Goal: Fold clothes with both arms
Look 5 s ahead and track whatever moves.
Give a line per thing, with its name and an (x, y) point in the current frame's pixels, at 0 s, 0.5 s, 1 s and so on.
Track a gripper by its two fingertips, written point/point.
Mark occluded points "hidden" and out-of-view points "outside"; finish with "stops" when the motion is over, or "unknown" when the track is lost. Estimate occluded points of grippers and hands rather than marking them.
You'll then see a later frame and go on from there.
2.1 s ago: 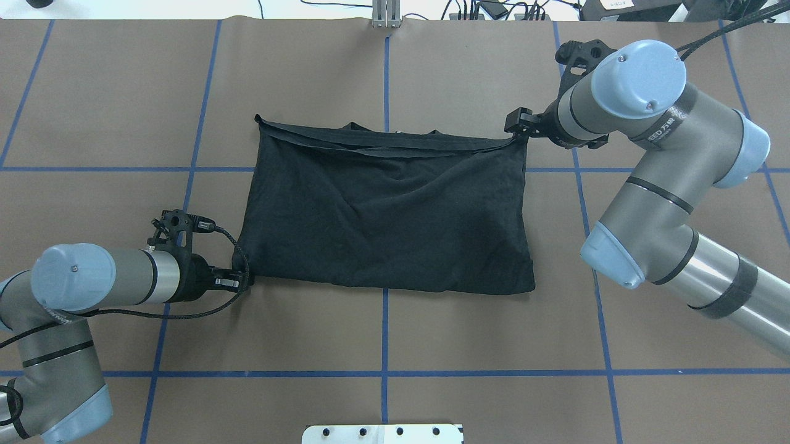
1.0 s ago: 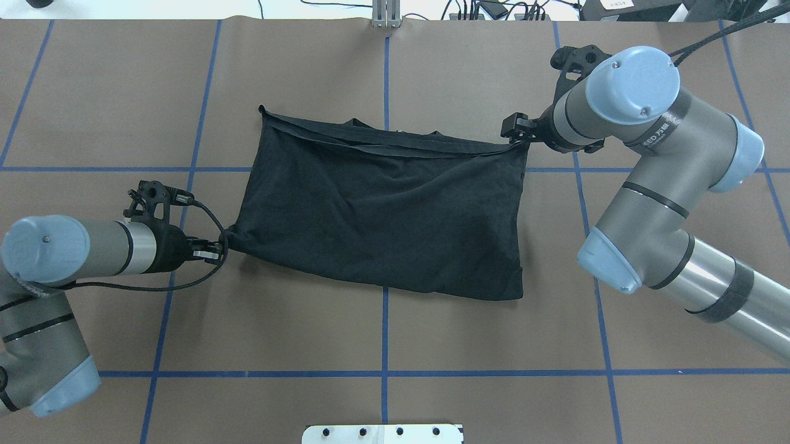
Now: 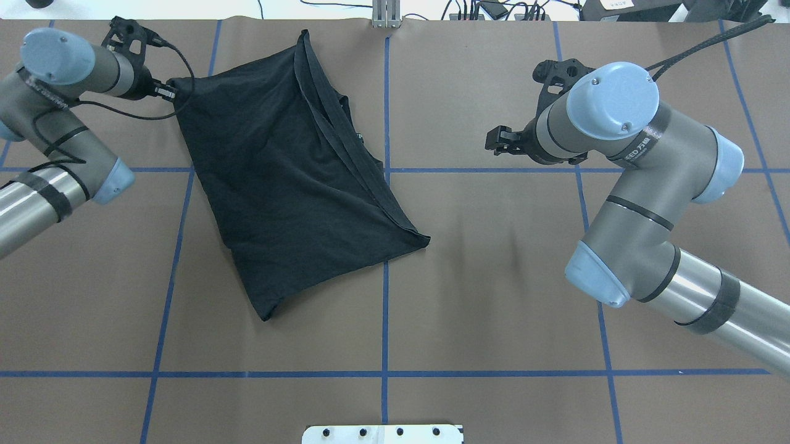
black T-shirt: (288, 178) (285, 174) (283, 170) (281, 168) (280, 168) (280, 168) (280, 168) (280, 168) (281, 168) (318, 198) (323, 204)
robot's left gripper: (170, 93)/(170, 93) (173, 66)/(175, 67) (151, 74)/(181, 92) (143, 77)/(178, 97) (139, 79)/(175, 98) stops
robot's right gripper: (498, 150)/(545, 158) (484, 156)/(531, 164) (418, 139)/(463, 152) (368, 135)/(408, 155) (360, 150)/(394, 168) (350, 157)/(380, 172) (351, 165)/(377, 178) (361, 167)/(363, 168) (371, 177)/(374, 178) (397, 221)/(400, 222) (400, 226)/(403, 227)

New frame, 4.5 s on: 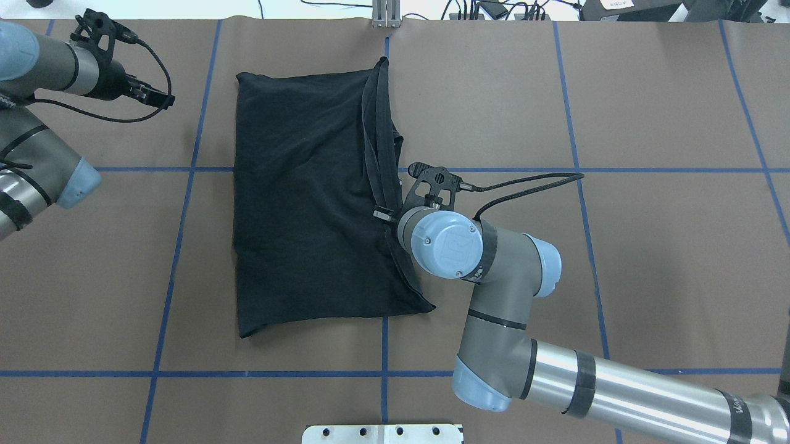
robot's right gripper: (398, 223)/(400, 224) (400, 225)/(404, 226) (383, 181)/(421, 191) (359, 146)/(402, 156) (365, 150)/(406, 155) (367, 158)/(392, 160) (374, 157)/(376, 157) (368, 158)/(381, 158) (370, 160)/(384, 160) (366, 163)/(378, 163) (369, 168)/(382, 168)

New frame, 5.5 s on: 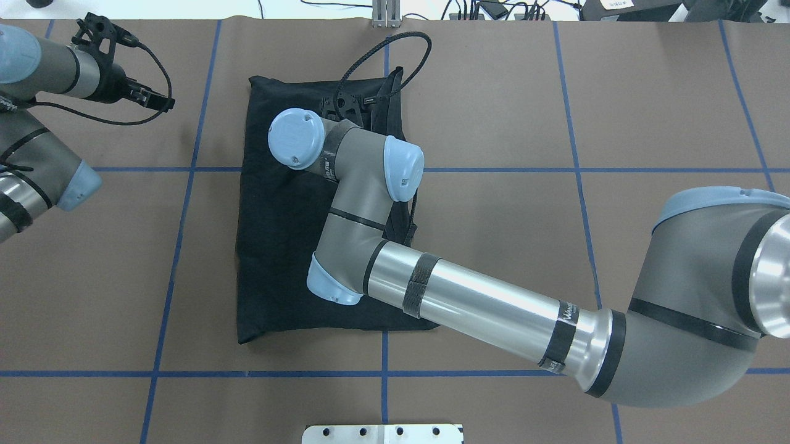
robot's left gripper: (138, 85)/(173, 104) (138, 85)/(174, 103) (139, 85)/(174, 104) (139, 85)/(174, 104) (137, 87)/(173, 105) (138, 87)/(173, 105) (137, 88)/(173, 106) (138, 89)/(173, 107) (138, 90)/(173, 107) (140, 91)/(176, 104) (178, 139)/(213, 141)
robot's right gripper: (375, 169)/(380, 168) (381, 165)/(381, 165) (398, 167)/(399, 167) (414, 173)/(419, 172) (386, 170)/(421, 167) (368, 209)/(412, 207) (378, 229)/(420, 226) (394, 230)/(436, 225) (442, 245)/(487, 238) (438, 235)/(487, 229) (406, 228)/(457, 240)

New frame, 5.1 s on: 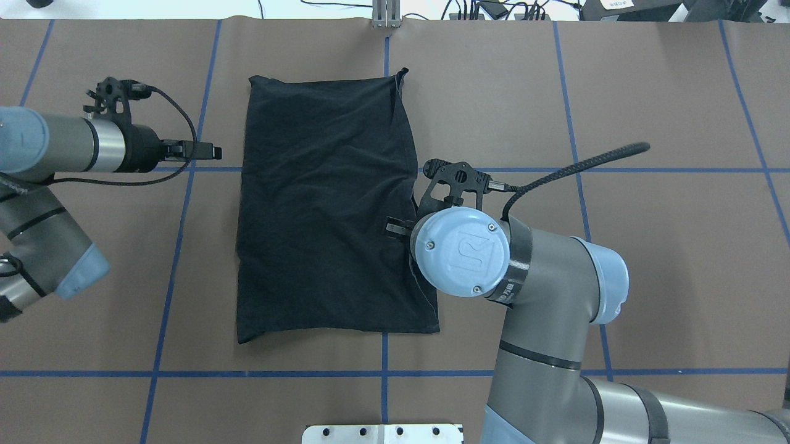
robot's left gripper: (186, 155)/(221, 155) (219, 249)/(254, 245) (228, 307)/(263, 303) (239, 322)/(267, 318) (256, 321)/(257, 321) stops
robot's right gripper: (400, 229)/(451, 244) (390, 240)/(439, 260) (393, 243)/(441, 262) (393, 243)/(441, 263) (390, 246)/(438, 265) (381, 263)/(426, 287) (375, 275)/(411, 302) (373, 275)/(406, 300) (367, 270)/(394, 291) (365, 265)/(392, 286) (372, 268)/(382, 275)

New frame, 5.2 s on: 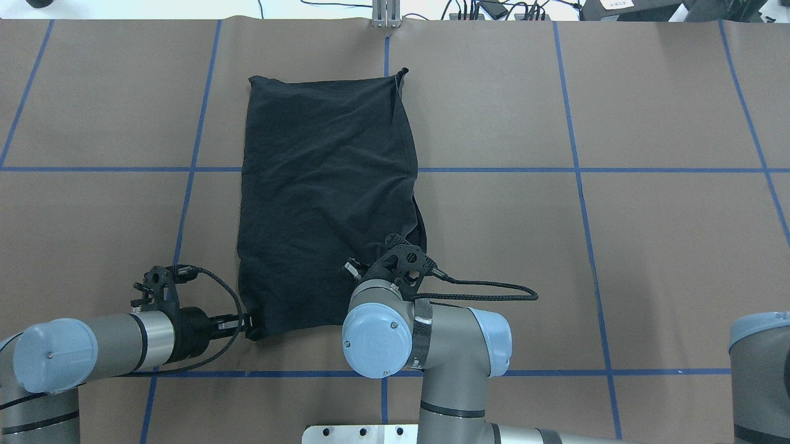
black T-shirt: (331, 206) (333, 212) (361, 282) (377, 311) (383, 293) (384, 265) (384, 254) (384, 250) (386, 245) stops
robot's left gripper: (258, 320)/(259, 320) (264, 326)/(264, 326) (263, 364)/(264, 364) (273, 387)/(274, 387) (295, 328)/(296, 328) (299, 259)/(300, 259) (295, 215)/(296, 215) (303, 195)/(303, 194) (299, 194)/(299, 194) (290, 191)/(309, 189) (250, 155)/(296, 160)
robot's right gripper: (374, 270)/(378, 272) (379, 270)/(382, 272) (410, 357)/(413, 358) (423, 382)/(426, 383) (433, 330)/(436, 332) (426, 284)/(429, 286) (427, 243)/(430, 244) (414, 214)/(416, 216) (414, 195)/(416, 196) (410, 169)/(429, 180) (377, 152)/(422, 173)

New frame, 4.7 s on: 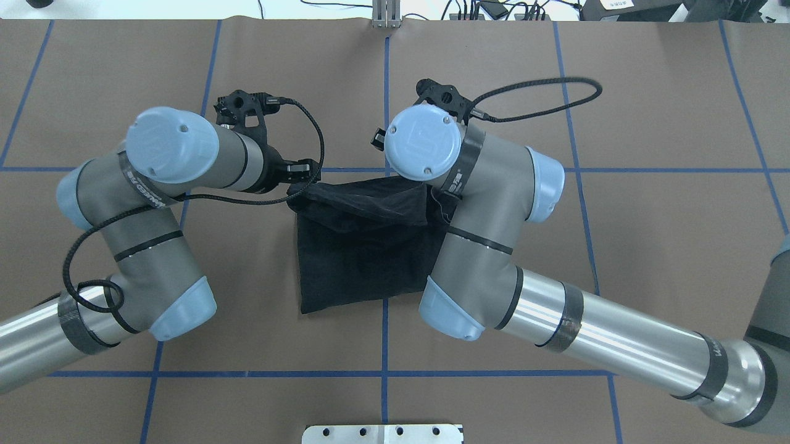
robot's left gripper: (280, 179)/(312, 178) (237, 149)/(282, 157) (231, 148)/(275, 157) (231, 148)/(276, 157) (231, 148)/(276, 157) (231, 148)/(276, 157) (209, 149)/(254, 161) (105, 116)/(152, 139) outside/(18, 132) outside outside
robot's right gripper: (398, 153)/(428, 169) (365, 175)/(412, 194) (369, 238)/(396, 247) (391, 228)/(391, 228) (390, 159)/(390, 159) (390, 127)/(390, 127) (404, 119)/(419, 123) (512, 143)/(561, 143) (676, 162)/(729, 153) outside outside

